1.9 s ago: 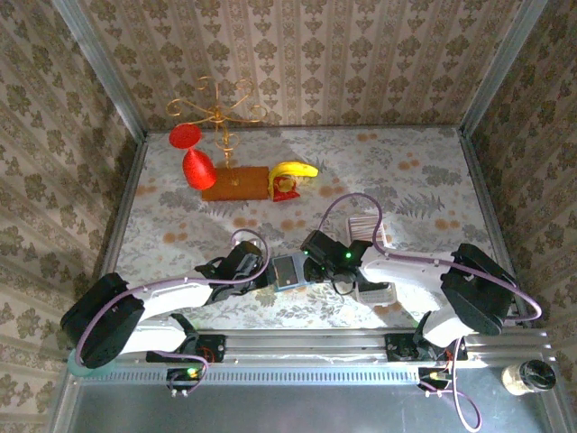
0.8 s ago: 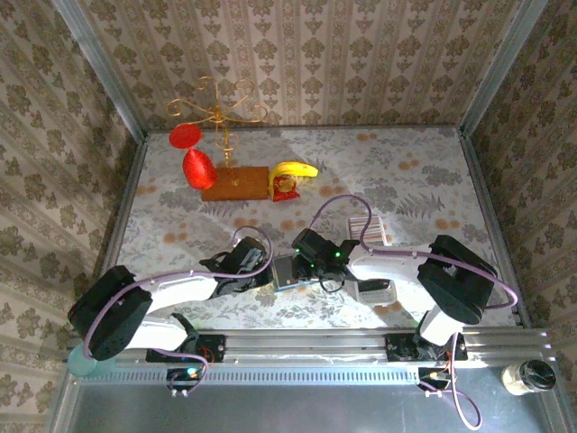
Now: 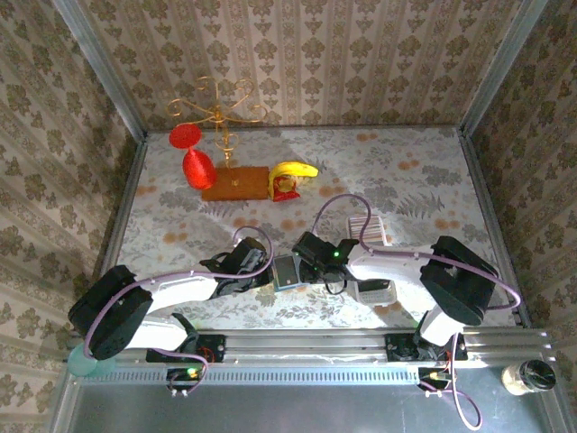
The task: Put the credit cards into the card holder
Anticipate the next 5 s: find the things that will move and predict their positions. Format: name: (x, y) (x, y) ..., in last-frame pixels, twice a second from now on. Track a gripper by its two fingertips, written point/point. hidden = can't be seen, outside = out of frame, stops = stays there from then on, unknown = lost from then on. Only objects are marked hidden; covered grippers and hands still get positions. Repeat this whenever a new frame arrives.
robot's left gripper: (269, 274)/(271, 273) (270, 273)/(271, 273) (271, 272)/(272, 272) (272, 272)/(272, 272) (272, 271)/(272, 271) (267, 272)/(269, 272) (254, 276)/(261, 274) (255, 277)/(265, 275) (260, 275)/(266, 273) (269, 270)/(272, 269) (275, 267)/(277, 267)
robot's right gripper: (307, 274)/(320, 273) (297, 273)/(310, 272) (291, 272)/(302, 273) (291, 271)/(300, 273) (281, 268)/(289, 270) (269, 264)/(277, 265) (298, 261)/(313, 262) (306, 271)/(321, 271) (305, 275)/(322, 275) (292, 271)/(308, 273) (284, 268)/(299, 272)

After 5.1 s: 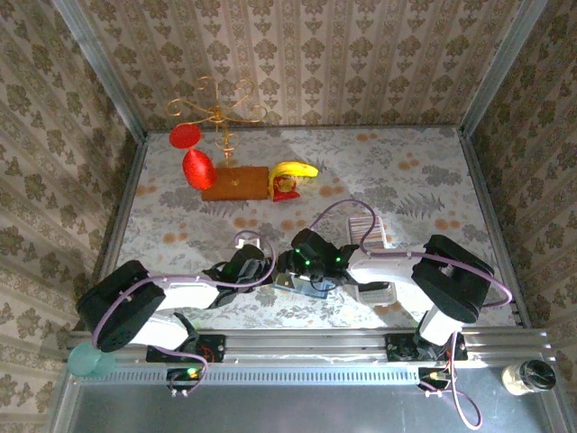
robot's left gripper: (276, 267)/(278, 266) (277, 268)/(278, 268) (262, 277)/(266, 276) (247, 276)/(255, 274) (256, 280)/(265, 278) (261, 277)/(269, 276) (266, 275)/(272, 274) (270, 273)/(275, 272) (275, 274)/(279, 273) (264, 275)/(268, 274) (264, 275)/(270, 274)
robot's right gripper: (282, 266)/(297, 271) (278, 266)/(293, 271) (261, 261)/(276, 265) (274, 257)/(292, 259) (307, 275)/(327, 277) (308, 277)/(328, 279) (304, 275)/(323, 278) (300, 272)/(321, 276) (291, 269)/(314, 272) (273, 267)/(295, 271) (282, 248)/(303, 250)

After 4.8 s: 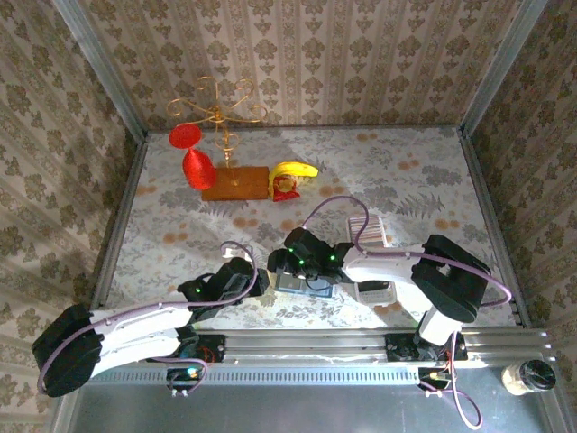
black credit card: (373, 285) (373, 285) hidden hidden hidden hidden hidden hidden hidden hidden (339, 260)
robot's left gripper: (263, 275)/(267, 274) (269, 268)/(278, 267) (273, 269)/(286, 269) (273, 271)/(284, 272) (274, 272)/(282, 272) (275, 275)/(282, 275) (274, 278)/(282, 277) (273, 279)/(281, 278) (272, 280)/(280, 280) (267, 278)/(277, 278) (263, 277)/(273, 276)
robot's right gripper: (274, 264)/(295, 268) (314, 234)/(335, 221) (373, 294)/(368, 266) (373, 288)/(365, 264) (373, 284)/(365, 265) (372, 279)/(368, 268) (372, 276)/(369, 269) (371, 273)/(369, 268) (373, 274)/(373, 271) (375, 279)/(375, 279) (337, 244)/(337, 244)

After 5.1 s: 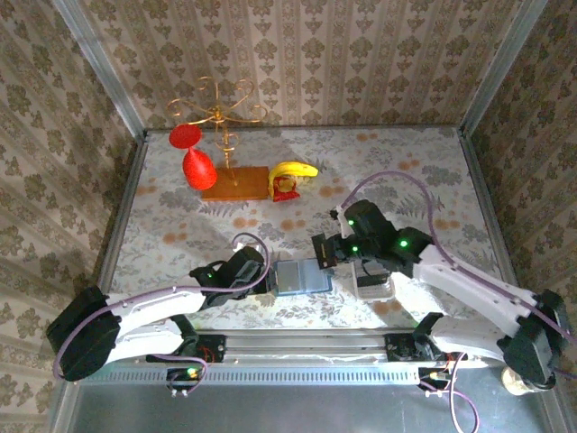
black credit card: (321, 252) (307, 268) (307, 270) (306, 272) (305, 272) (303, 273) (302, 274) stops
robot's right gripper: (325, 249)/(325, 249) (312, 265)/(312, 265) (308, 267)/(308, 267) (310, 268)/(310, 268) (309, 269)/(309, 269) (307, 270)/(307, 270) (305, 271)/(305, 271) (304, 273)/(304, 273) (304, 273)/(304, 273) (301, 277)/(309, 279) (296, 278)/(304, 279)

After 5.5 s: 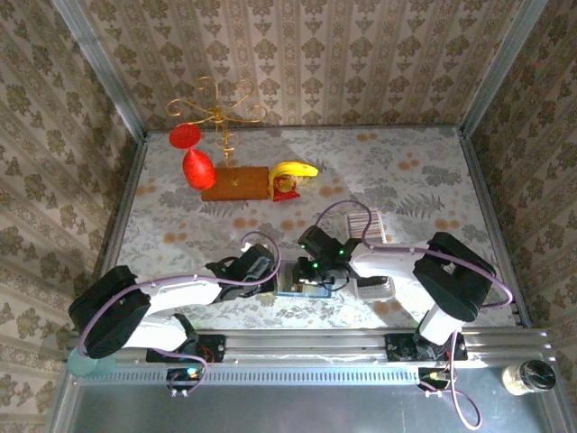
robot's left gripper: (273, 278)/(275, 278) (273, 278)/(275, 278) (274, 278)/(276, 278) (275, 278)/(276, 278) (275, 278)/(276, 278) (276, 278)/(277, 278) (276, 278)/(277, 278) (277, 278)/(277, 278) (276, 279)/(276, 279) (263, 281)/(265, 281) (247, 277)/(254, 276)
robot's right gripper: (296, 281)/(303, 282) (294, 281)/(302, 281) (297, 281)/(302, 281) (297, 277)/(309, 278) (312, 289)/(326, 289) (309, 290)/(325, 290) (296, 283)/(314, 285) (290, 278)/(306, 282) (282, 273)/(296, 278) (275, 273)/(289, 278) (265, 255)/(281, 260)

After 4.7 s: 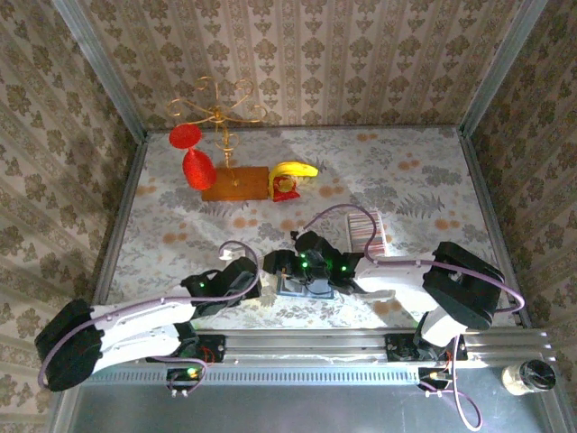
robot's left gripper: (255, 280)/(257, 279) (248, 278)/(258, 276) (264, 275)/(278, 274) (268, 277)/(281, 276) (270, 276)/(283, 275) (272, 276)/(283, 275) (273, 277)/(283, 276) stops
robot's right gripper: (265, 266)/(279, 271) (289, 233)/(306, 230) (362, 285)/(360, 256) (374, 285)/(369, 262) (372, 283)/(366, 258) (372, 279)/(367, 259) (374, 276)/(371, 261) (375, 275)/(373, 267) (375, 272)/(374, 266) (377, 272)/(376, 269) (378, 278)/(378, 278)

